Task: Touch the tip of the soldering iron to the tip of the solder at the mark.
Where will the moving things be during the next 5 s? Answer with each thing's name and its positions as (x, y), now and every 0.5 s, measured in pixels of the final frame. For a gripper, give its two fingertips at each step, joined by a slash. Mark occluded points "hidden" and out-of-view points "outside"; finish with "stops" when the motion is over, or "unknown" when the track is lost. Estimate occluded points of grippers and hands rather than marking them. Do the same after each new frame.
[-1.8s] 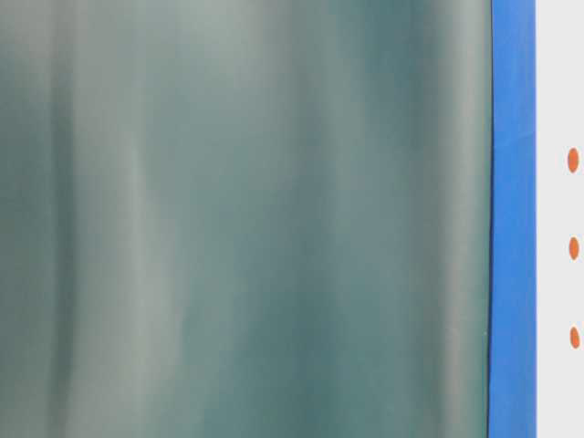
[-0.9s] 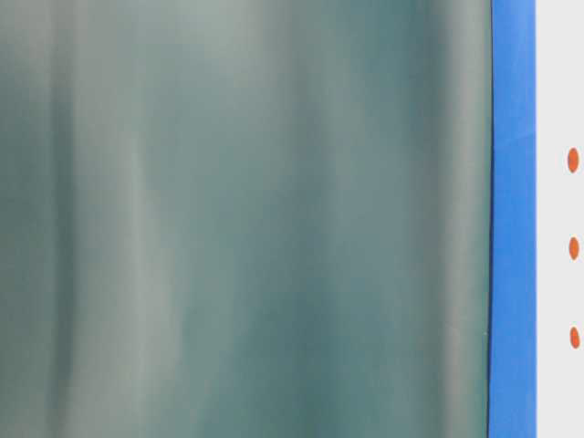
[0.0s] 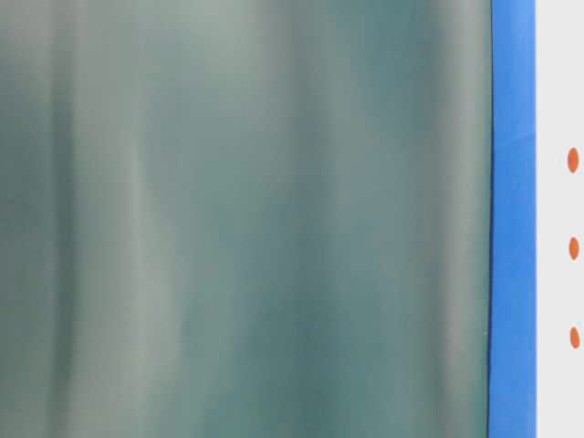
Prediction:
red-handled soldering iron: hidden hidden hidden hidden hidden hidden (489, 103) (483, 107) (480, 109) (479, 109) (478, 116)
yellow solder wire: hidden hidden hidden hidden hidden hidden (508, 348) (510, 353) (525, 377) (561, 401) (581, 387)
left gripper: outside outside outside outside outside outside (499, 402)/(493, 392) (500, 406)/(495, 396) (518, 419)/(512, 410) (557, 436)/(552, 430) (579, 436)/(574, 432)
right gripper: outside outside outside outside outside outside (503, 33)/(494, 36) (497, 42)/(489, 45) (494, 47)/(485, 50) (494, 47)/(485, 50) (494, 64)/(486, 67)

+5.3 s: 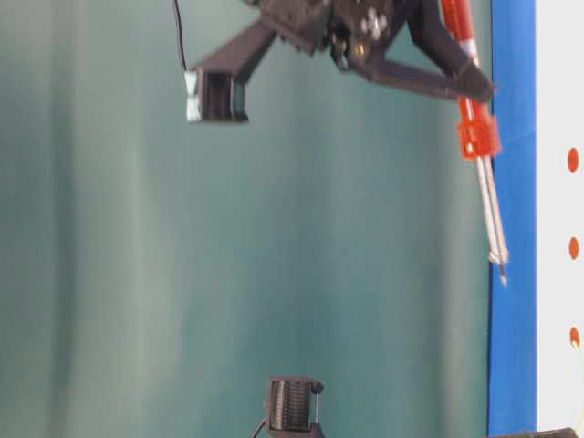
red-handled soldering iron: (476, 126) (522, 175) (531, 172) (531, 173) (531, 173) (531, 173) (531, 173) (530, 175) (505, 163) (468, 130) (467, 112)
yellow solder wire: (581, 387) (581, 387) (581, 382) (582, 382) (582, 383) (582, 383) (553, 396) (505, 405) (472, 422) (474, 422) (487, 402)
left gripper: (579, 436)/(574, 432) (579, 436)/(574, 432) (575, 432)/(569, 424) (576, 433)/(571, 425) (577, 434)/(572, 426) (579, 435)/(574, 427) (550, 436)/(545, 428) (516, 436)/(511, 436) outside outside outside
right gripper: (494, 91)/(486, 93) (542, 155)/(533, 156) (552, 150)/(544, 152) (552, 150)/(544, 153) (552, 150)/(544, 153) (552, 151)/(544, 153) (552, 151)/(544, 153) (551, 152)/(542, 155) (525, 140)/(517, 143) (486, 92)/(478, 94) (482, 50)/(475, 53)

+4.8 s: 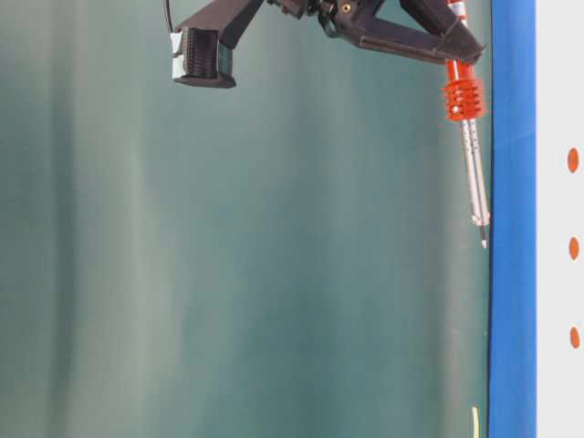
red-handled soldering iron: (467, 112) (468, 112) (468, 111) (484, 106) (519, 109) (542, 110) stops
yellow solder wire: (475, 422) (506, 366) (543, 344) (568, 329) (568, 329) (568, 329) (568, 329) (568, 329) (568, 329) (568, 329) (559, 329)
left gripper: outside (519, 367)/(513, 357) (554, 348)/(548, 338) (574, 340)/(568, 329) (574, 340)/(568, 329) (574, 340)/(568, 329) (574, 340)/(568, 329) (574, 340)/(568, 329) (574, 340)/(568, 329) (574, 340)/(568, 329) (566, 340)/(560, 329)
right gripper: (482, 50)/(474, 53) (482, 50)/(475, 52) (484, 48)/(476, 51) (499, 44)/(491, 47) (533, 52)/(525, 55) (557, 56)/(548, 59) stops

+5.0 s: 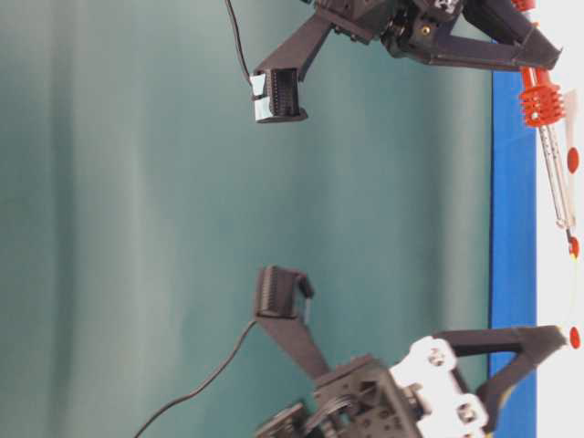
red-handled soldering iron: (544, 110) (543, 110) (524, 106) (484, 58) (498, 57) (507, 57) (509, 57) (516, 58) (531, 59) (546, 60) (555, 60)
yellow solder wire: (558, 329) (495, 344) (494, 344) (491, 342) (468, 325) (468, 310) (498, 298) (516, 291) stops
left gripper: (566, 340)/(559, 329) (489, 393)/(483, 383) (487, 392)/(481, 382) (486, 390)/(479, 379) (490, 322)/(483, 311) (509, 273)/(502, 263) (548, 252)/(542, 242) (572, 240)/(566, 230) stops
right gripper: (559, 56)/(551, 58) (559, 55)/(550, 58) (538, 45)/(530, 47) (499, 0)/(491, 0) (511, 0)/(503, 0) (519, 0)/(511, 0) (520, 0)/(512, 0) (527, 0)/(519, 0) (542, 0)/(533, 0) (556, 0)/(548, 0) (565, 0)/(557, 0)

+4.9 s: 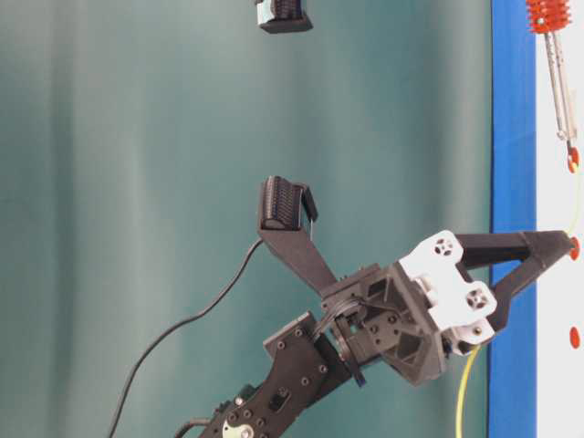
red-handled soldering iron: (555, 60) (555, 60) (555, 59) (555, 60) (554, 60) (554, 60) (554, 60) (527, 62) (439, 60) (441, 57) hidden
yellow solder wire: (516, 295) (514, 292) (513, 291) (513, 291) (513, 292) (514, 293) (476, 317) (455, 335) (472, 337) (464, 323) hidden
left gripper: (573, 245)/(567, 235) (572, 241)/(566, 231) (572, 241)/(566, 231) (572, 241)/(566, 231) (573, 243)/(566, 233) (574, 244)/(567, 234) (513, 289)/(506, 279) (472, 334)/(464, 323) (472, 363)/(464, 353) (461, 370)/(454, 360) outside
right gripper: (565, 0)/(557, 0) (565, 0)/(557, 0) (565, 0)/(557, 0) (564, 0)/(556, 0) (563, 0)/(555, 0) (563, 0)/(555, 0) (563, 0)/(555, 0) (540, 0)/(532, 0) outside outside outside

